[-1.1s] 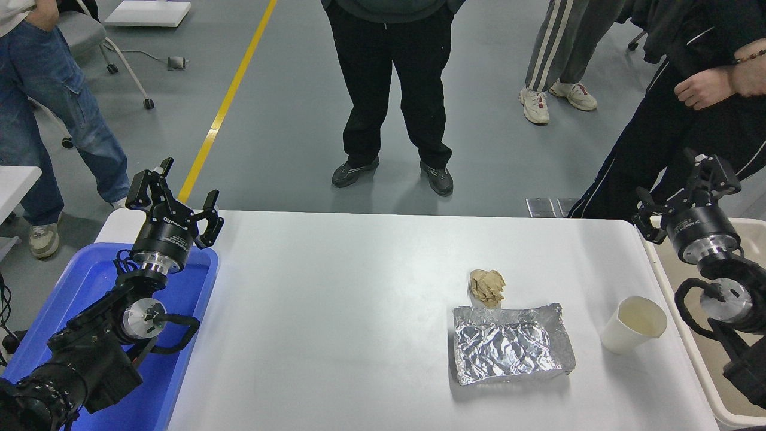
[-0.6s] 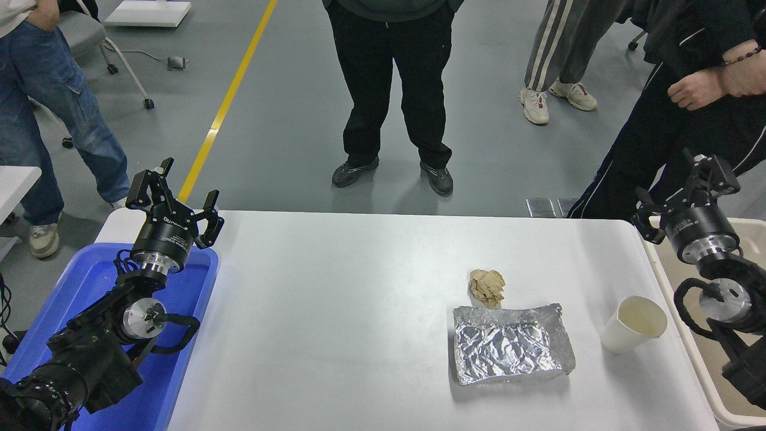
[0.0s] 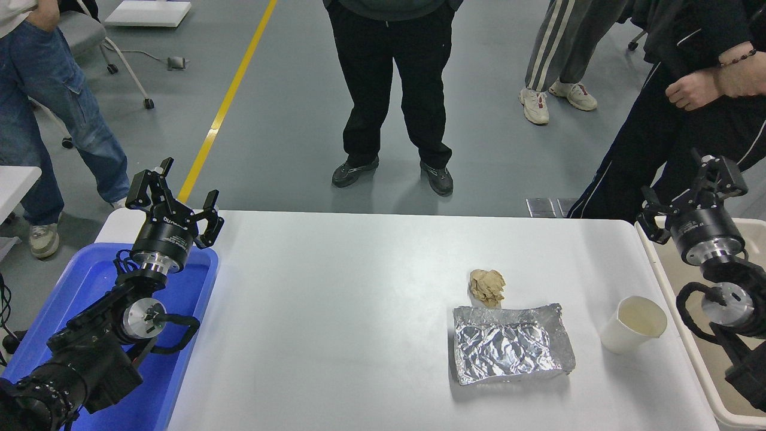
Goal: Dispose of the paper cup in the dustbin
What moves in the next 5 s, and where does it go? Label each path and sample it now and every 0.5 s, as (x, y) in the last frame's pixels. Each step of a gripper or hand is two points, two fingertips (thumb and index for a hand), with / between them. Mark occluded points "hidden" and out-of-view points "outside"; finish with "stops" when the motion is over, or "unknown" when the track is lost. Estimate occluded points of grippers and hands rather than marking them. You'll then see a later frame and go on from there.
white paper cup: (633, 324) (633, 324) (633, 324) (633, 324) (633, 324) (633, 324) (633, 324) (633, 324) (633, 324) (635, 322) (641, 304)
robot's right gripper: (699, 146)/(652, 181) (702, 148)/(655, 183) (703, 147)/(656, 182) (695, 135)/(663, 178) (648, 162)/(662, 199) (646, 235)/(692, 237) (654, 303)/(699, 294) (643, 315)/(688, 312) (629, 316)/(663, 314) (642, 323)/(642, 323) (640, 307)/(640, 307)

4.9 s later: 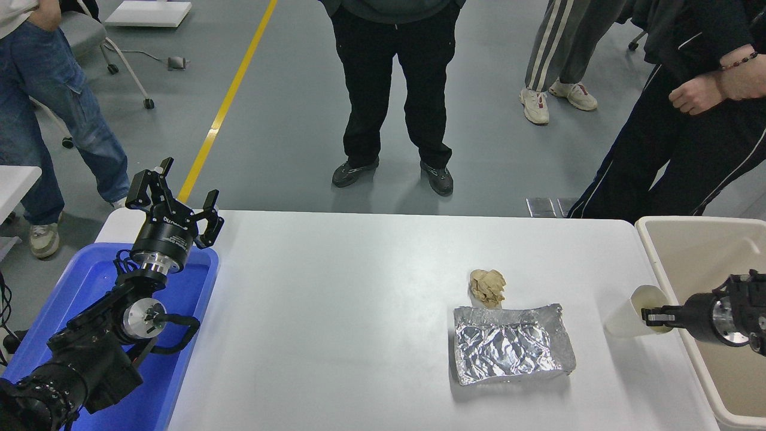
white paper cup: (638, 312) (662, 252) (700, 186) (729, 162) (765, 174) hidden hidden (744, 311) hidden hidden hidden
left hand of person in black tracksuit: (670, 95)/(676, 107) (672, 93)/(678, 105) (674, 93)/(680, 105) (673, 93)/(679, 104) (673, 93)/(679, 104) (673, 95)/(679, 105) (673, 95)/(679, 105) (674, 95)/(679, 105) (675, 95)/(681, 107) (680, 103)/(685, 115) (688, 204)/(693, 214)
right hand with bracelet: (722, 75)/(728, 97) (725, 74)/(731, 96) (726, 74)/(732, 96) (725, 74)/(731, 95) (725, 74)/(731, 95) (725, 74)/(731, 96) (725, 74)/(731, 96) (726, 75)/(732, 96) (727, 76)/(733, 97) (730, 84)/(739, 104) (740, 84)/(753, 110)
hand of person in jeans: (57, 17)/(51, 31) (57, 17)/(51, 31) (56, 17)/(50, 31) (57, 17)/(51, 31) (57, 17)/(51, 31) (56, 17)/(50, 31) (55, 17)/(49, 31) (35, 24)/(27, 37) outside outside outside
robot's right gripper: (639, 315)/(639, 315) (655, 257)/(655, 257) (699, 184)/(699, 184) (727, 160)/(727, 160) outside outside outside (754, 297)/outside (761, 268)/outside outside outside

